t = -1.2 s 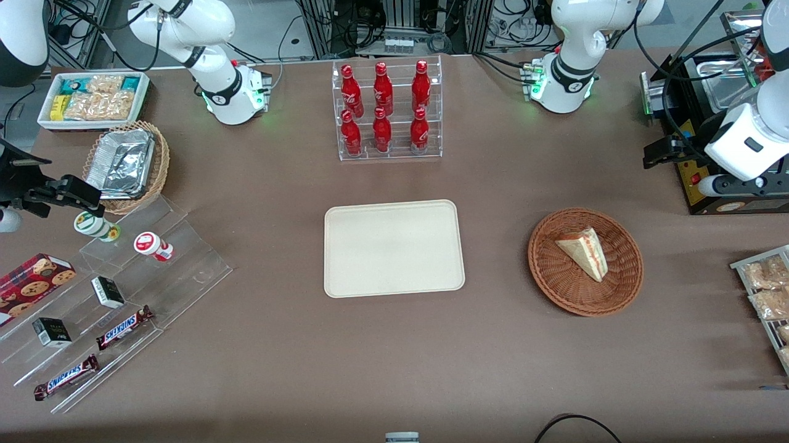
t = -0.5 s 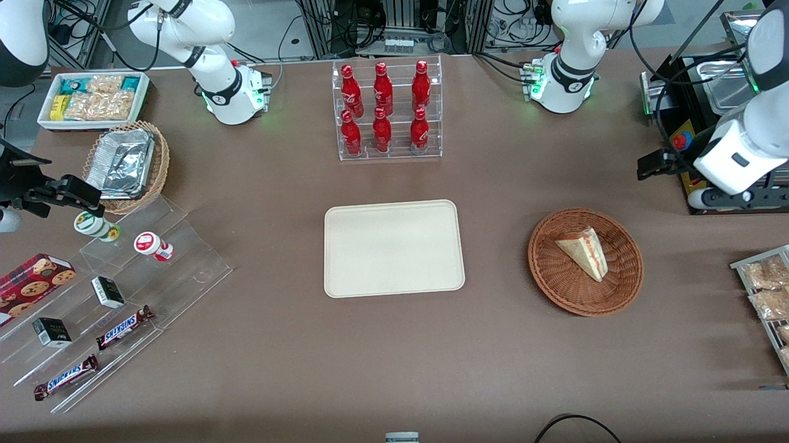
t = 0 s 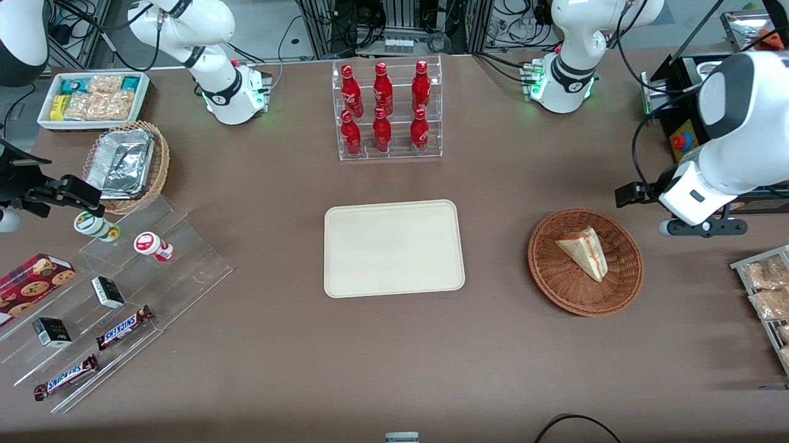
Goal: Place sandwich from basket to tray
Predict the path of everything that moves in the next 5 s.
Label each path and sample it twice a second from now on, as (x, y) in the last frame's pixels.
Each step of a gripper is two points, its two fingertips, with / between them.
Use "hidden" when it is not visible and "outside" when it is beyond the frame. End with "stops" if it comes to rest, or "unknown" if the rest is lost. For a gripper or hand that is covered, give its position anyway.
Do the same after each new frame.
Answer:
wedge sandwich: (586, 252) (586, 252) (586, 252) (586, 252) (586, 252) (586, 252) (586, 252) (586, 252) (587, 250) (537, 251) (482, 252)
gripper: (619, 203)/(662, 203) (604, 220)/(643, 219) (597, 232)/(632, 224) (594, 243)/(622, 226) (582, 250)/(607, 230) (578, 251)/(602, 231) (574, 254)/(597, 233) (575, 249)/(588, 237) (584, 241)/(591, 236) (548, 239)/(553, 236) (476, 235)/(481, 233)

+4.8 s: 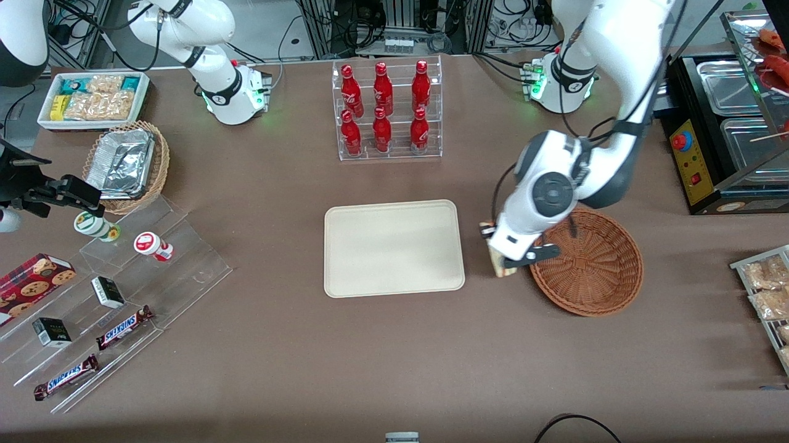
wedge sandwich: (502, 252) (437, 252) (403, 250) stops
gripper: (496, 234)/(502, 233) (434, 236)/(439, 235) (401, 235)/(407, 234) (398, 238)/(404, 237) (397, 238)/(402, 237) (390, 239)/(410, 235) (381, 236)/(414, 230) (389, 224)/(426, 220) (438, 232)/(477, 227) (509, 231)/(551, 229) (572, 216)/(616, 220)

